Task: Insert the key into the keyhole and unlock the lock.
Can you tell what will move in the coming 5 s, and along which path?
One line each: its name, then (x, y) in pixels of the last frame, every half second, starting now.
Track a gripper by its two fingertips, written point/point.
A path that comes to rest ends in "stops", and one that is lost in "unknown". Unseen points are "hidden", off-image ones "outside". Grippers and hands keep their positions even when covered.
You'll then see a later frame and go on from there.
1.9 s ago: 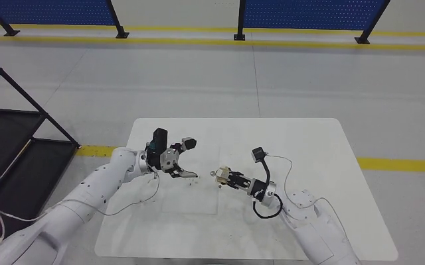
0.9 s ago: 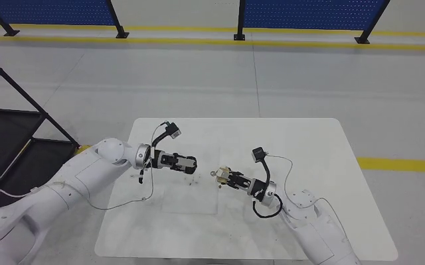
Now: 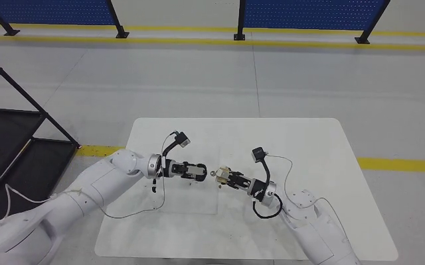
robot's left gripper: (206, 173)/(203, 170) (213, 172)/(212, 174) stops

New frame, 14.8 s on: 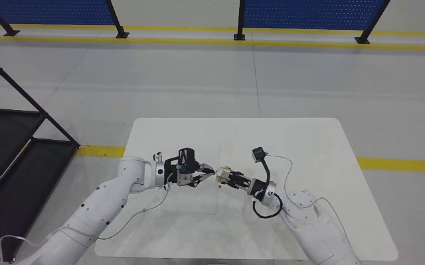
brass padlock: (226, 176) (227, 176) (227, 176) (227, 176) (227, 176) (226, 176) (226, 176) (226, 176) (238, 175) (242, 176) (243, 178)
small silver key: (215, 173) (215, 173) (215, 173) (215, 174) (215, 174) (215, 174) (215, 174) (215, 174) (228, 172) (234, 174) (237, 178)
robot's left gripper: (215, 172)/(215, 172) (216, 173)/(216, 173) (216, 173)/(216, 174) (216, 173)/(216, 174) (215, 173)/(215, 174) (212, 161)/(214, 181) (187, 142)/(196, 182) (181, 141)/(191, 180) stops
robot's right gripper: (216, 173)/(216, 173) (216, 173)/(216, 173) (216, 173)/(216, 173) (216, 173)/(216, 173) (216, 173)/(216, 173) (216, 173)/(216, 173) (216, 173)/(216, 173) (216, 173)/(216, 173) (229, 171)/(230, 171) (235, 177)/(235, 177) (238, 179)/(239, 179)

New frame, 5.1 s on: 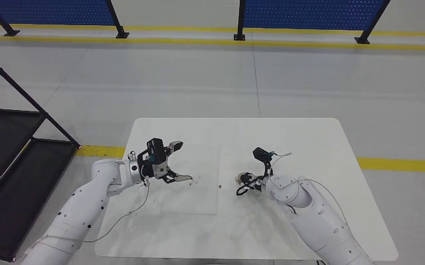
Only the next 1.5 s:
brass padlock: (243, 179) (239, 180) (229, 184) (232, 182)
small silver key: (237, 178) (231, 178) (242, 182) (232, 193)
robot's right gripper: (239, 179)/(239, 179) (234, 175)/(245, 180) (233, 170)/(247, 175) (234, 159)/(259, 158)

